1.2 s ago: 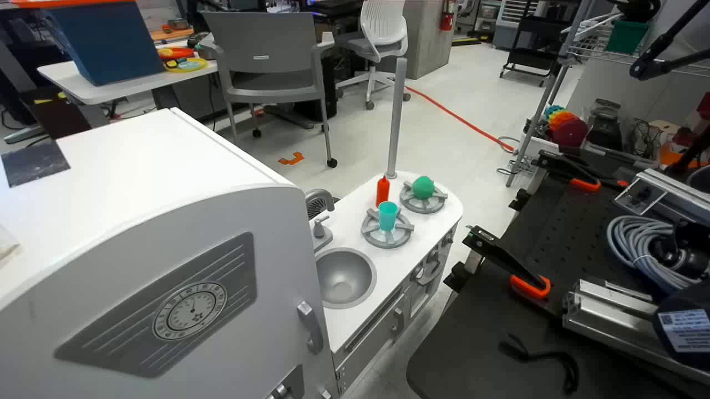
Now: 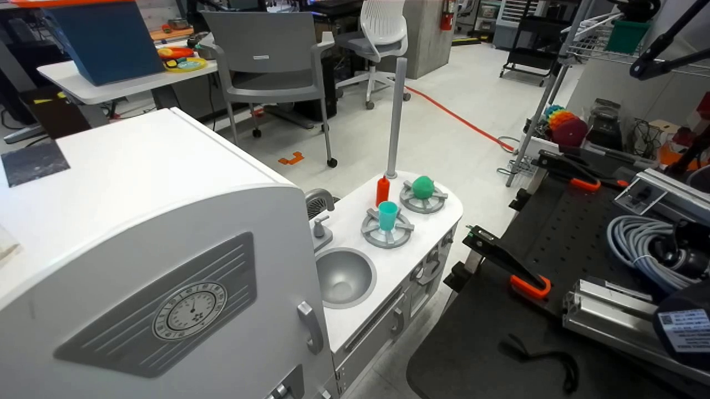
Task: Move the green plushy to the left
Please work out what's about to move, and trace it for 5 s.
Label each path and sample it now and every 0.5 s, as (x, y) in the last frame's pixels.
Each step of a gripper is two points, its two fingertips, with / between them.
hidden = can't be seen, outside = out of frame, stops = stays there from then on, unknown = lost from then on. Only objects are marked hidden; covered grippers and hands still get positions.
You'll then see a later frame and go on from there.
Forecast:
green plush ball: (423, 187) (423, 187) (423, 187) (423, 187) (423, 187) (423, 187) (427, 187) (435, 187) (431, 195) (421, 206) (418, 212)
gripper: outside (487, 74)/(462, 83) (454, 133)/(427, 143) (434, 154)/(408, 164) (431, 171)/(406, 181) (434, 176)/(410, 187) (430, 183)/(418, 188) (432, 184)/(427, 187) (442, 191)/(438, 194) (423, 196)/(420, 200) (420, 218)/(417, 222)

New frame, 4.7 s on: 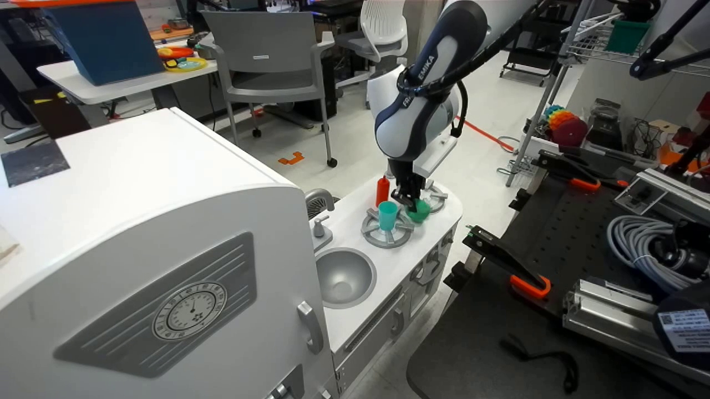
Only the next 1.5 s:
gripper: (417, 206)/(414, 210) (422, 218)/(419, 222) (426, 211)/(417, 223) (443, 194)/(427, 213)

